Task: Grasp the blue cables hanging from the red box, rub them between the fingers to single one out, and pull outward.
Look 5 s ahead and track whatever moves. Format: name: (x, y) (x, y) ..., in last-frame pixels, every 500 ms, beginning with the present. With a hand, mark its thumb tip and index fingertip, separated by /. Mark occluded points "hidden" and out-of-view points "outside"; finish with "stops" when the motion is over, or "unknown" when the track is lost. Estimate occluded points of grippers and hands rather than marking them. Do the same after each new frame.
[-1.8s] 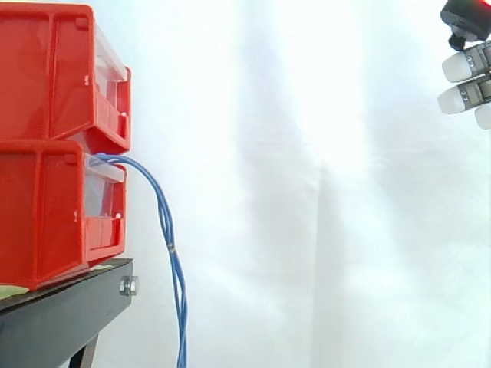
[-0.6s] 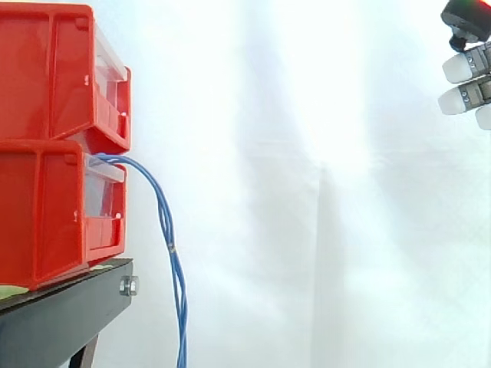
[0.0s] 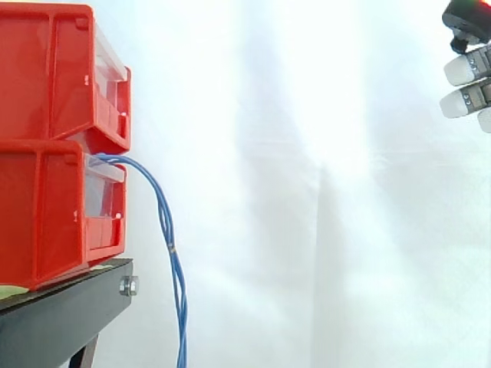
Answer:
five-fingered robot hand: (489, 0)/(472, 0) (489, 11)/(463, 83) (489, 92)/(413, 168) (468, 139)/(376, 209) (438, 168)/(345, 229) (407, 198)/(315, 248) (365, 222)/(280, 269) (327, 246)/(247, 295) (294, 266)/(215, 318) (266, 274)/(185, 324) (229, 292)/(149, 342)

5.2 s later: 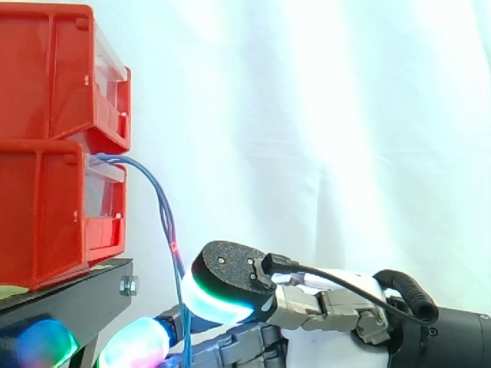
blue cable bundle: (171, 236) (172, 236) (174, 236) (179, 235) (186, 234) (193, 232) (202, 226) (212, 216) (231, 207) (246, 207) (244, 205)
five-fingered robot hand: (213, 301)/(133, 351) (214, 295)/(136, 345) (220, 253)/(150, 308) (224, 236)/(155, 292) (228, 215)/(161, 271) (233, 214)/(171, 265) (234, 212)/(174, 254) (230, 209)/(180, 235) (244, 198)/(193, 218) (257, 189)/(211, 224) (257, 190)/(214, 225)

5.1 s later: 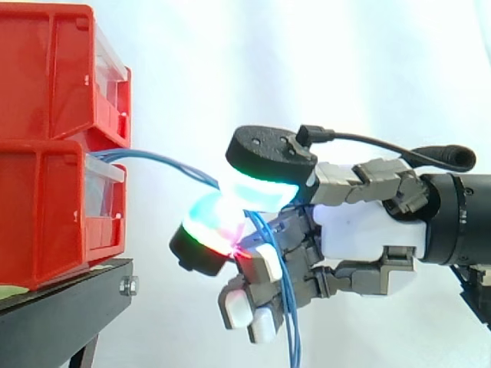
blue cable bundle: (242, 204) (239, 209) (233, 220) (235, 213) (239, 202) (242, 191) (245, 186) (247, 180) (249, 177) (252, 176) (258, 173)
five-fingered robot hand: (257, 190)/(214, 225) (257, 180)/(194, 225) (262, 208)/(201, 245) (254, 206)/(203, 235) (249, 179)/(202, 219) (244, 153)/(200, 203) (242, 149)/(201, 195) (240, 145)/(201, 187) (241, 143)/(203, 180) (246, 143)/(206, 175) (249, 120)/(209, 176)

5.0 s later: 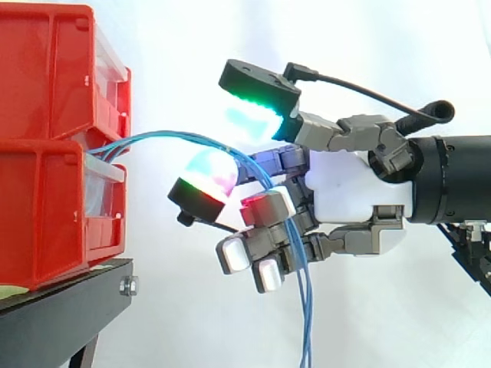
blue cable bundle: (258, 173) (255, 176) (255, 176) (252, 189) (259, 183) (260, 184) (262, 185) (264, 186) (267, 182) (269, 179) (272, 174)
five-fingered robot hand: (249, 120)/(209, 176) (242, 138)/(211, 179) (252, 137)/(209, 182) (255, 166)/(218, 199) (267, 179)/(216, 189) (269, 173)/(221, 190) (270, 167)/(227, 192) (271, 160)/(232, 192) (267, 149)/(232, 188) (264, 137)/(232, 184) (262, 129)/(232, 177)

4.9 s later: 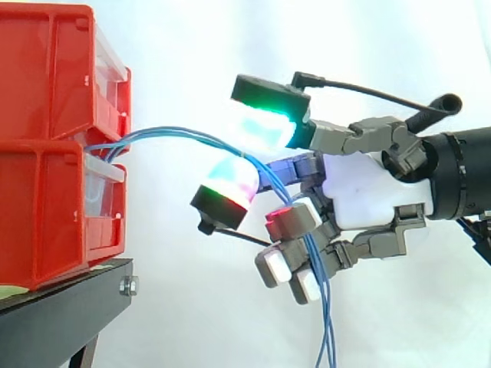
blue cable bundle: (271, 176) (277, 167) (275, 163) (272, 170) (272, 176) (270, 176) (275, 176) (275, 172) (277, 169) (279, 167) (281, 164)
five-fingered robot hand: (261, 128)/(232, 180) (269, 131)/(233, 166) (274, 133)/(233, 157) (270, 135)/(230, 166) (266, 140)/(230, 178) (262, 142)/(231, 180) (274, 142)/(236, 182) (262, 133)/(233, 174) (263, 127)/(235, 171) (264, 122)/(237, 168) (265, 117)/(239, 166)

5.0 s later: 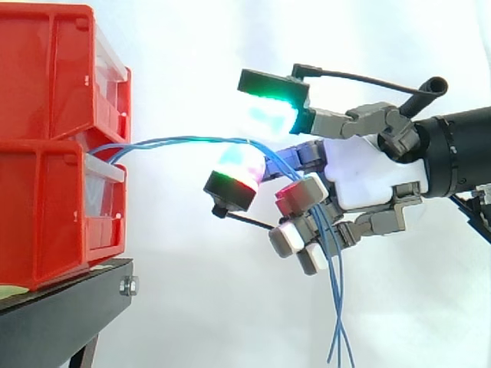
blue cable bundle: (281, 164) (283, 164) (285, 163) (285, 165) (282, 163) (274, 160) (281, 157) (283, 150) (289, 148) (286, 172) (282, 175)
five-fingered robot hand: (265, 117)/(239, 166) (272, 127)/(242, 166) (279, 138)/(245, 166) (278, 137)/(244, 166) (267, 115)/(239, 167) (273, 136)/(240, 165) (283, 139)/(242, 154) (280, 118)/(247, 157) (283, 119)/(255, 154) (296, 150)/(257, 178) (297, 155)/(250, 175)

